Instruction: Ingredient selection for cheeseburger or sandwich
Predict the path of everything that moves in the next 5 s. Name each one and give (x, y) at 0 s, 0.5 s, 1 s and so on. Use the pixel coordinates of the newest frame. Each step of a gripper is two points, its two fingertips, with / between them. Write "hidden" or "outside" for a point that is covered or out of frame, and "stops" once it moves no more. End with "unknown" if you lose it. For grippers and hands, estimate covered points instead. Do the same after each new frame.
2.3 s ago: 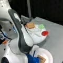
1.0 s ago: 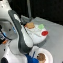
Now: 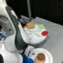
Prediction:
gripper: outside/(34, 55) (26, 53)/(31, 44) (25, 41)/(32, 34) (26, 32)/(32, 26) (27, 31)/(33, 26) (29, 33)/(34, 28) (30, 33)/(35, 28) (30, 33)/(35, 28) (31, 33)/(36, 29) stops

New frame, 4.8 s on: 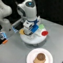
yellow cheese slice: (23, 32) (23, 32) (23, 32) (23, 32) (23, 32) (22, 32) (23, 36) (25, 39) (26, 39) stops
green lettuce leaf: (41, 27) (41, 27) (41, 27) (41, 27) (41, 27) (40, 26) hidden hidden hidden hidden (30, 26)
red tomato slice: (45, 33) (45, 33) (45, 33) (45, 33) (45, 33) (45, 33) (43, 30) (41, 27) (40, 26) stops
gripper: (31, 33)/(36, 29) (30, 34)/(36, 29) (31, 34)/(36, 29) (31, 34)/(36, 30) (30, 35)/(35, 31) (31, 35)/(35, 30) (32, 36)/(34, 31) (33, 36)/(32, 31) (33, 36)/(32, 31) (31, 32)/(31, 26) (25, 28)/(29, 22)

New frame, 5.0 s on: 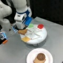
gripper: (25, 28)/(29, 22) (18, 33)/(25, 27) (16, 39)/(22, 32) (16, 43)/(21, 36) (18, 43)/(22, 35) (19, 43)/(23, 36) (19, 43)/(23, 36) (21, 43)/(24, 36) (22, 43)/(25, 36) (22, 43)/(26, 35) (22, 42)/(26, 35)

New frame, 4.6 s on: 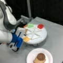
yellow cheese slice: (26, 39) (26, 39) (26, 39) (26, 39) (26, 39) (26, 39) (26, 38) (26, 39) (27, 45) (32, 49) (39, 53)
gripper: (22, 43)/(26, 35) (23, 42)/(26, 35) (23, 41)/(26, 35) (24, 40)/(25, 38) (25, 38)/(25, 38) (25, 38)/(25, 38) (25, 38)/(25, 37) (25, 38)/(25, 37) (25, 43)/(25, 43) (29, 48)/(30, 48) (39, 53)/(39, 52)

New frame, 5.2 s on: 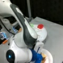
yellow cheese slice: (42, 55) (43, 57) (42, 56) (41, 56) (42, 56) (43, 57) (44, 56) stops
gripper: (41, 55)/(41, 54) (41, 56)/(41, 55) (41, 56)/(41, 55) (40, 56)/(40, 56) (40, 56)/(40, 56) (40, 56)/(40, 55) (38, 60)/(41, 53) (36, 61)/(40, 52) (30, 57)/(35, 49) (24, 50)/(31, 42) (25, 41)/(32, 34)

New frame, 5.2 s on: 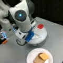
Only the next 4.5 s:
gripper: (26, 39)/(32, 32) (27, 35)/(32, 29) (29, 33)/(34, 28) (29, 34)/(34, 28) (30, 32)/(35, 27) (30, 33)/(35, 28) (30, 33)/(35, 28) (31, 34)/(36, 29) (31, 35)/(36, 30) (31, 35)/(36, 30)

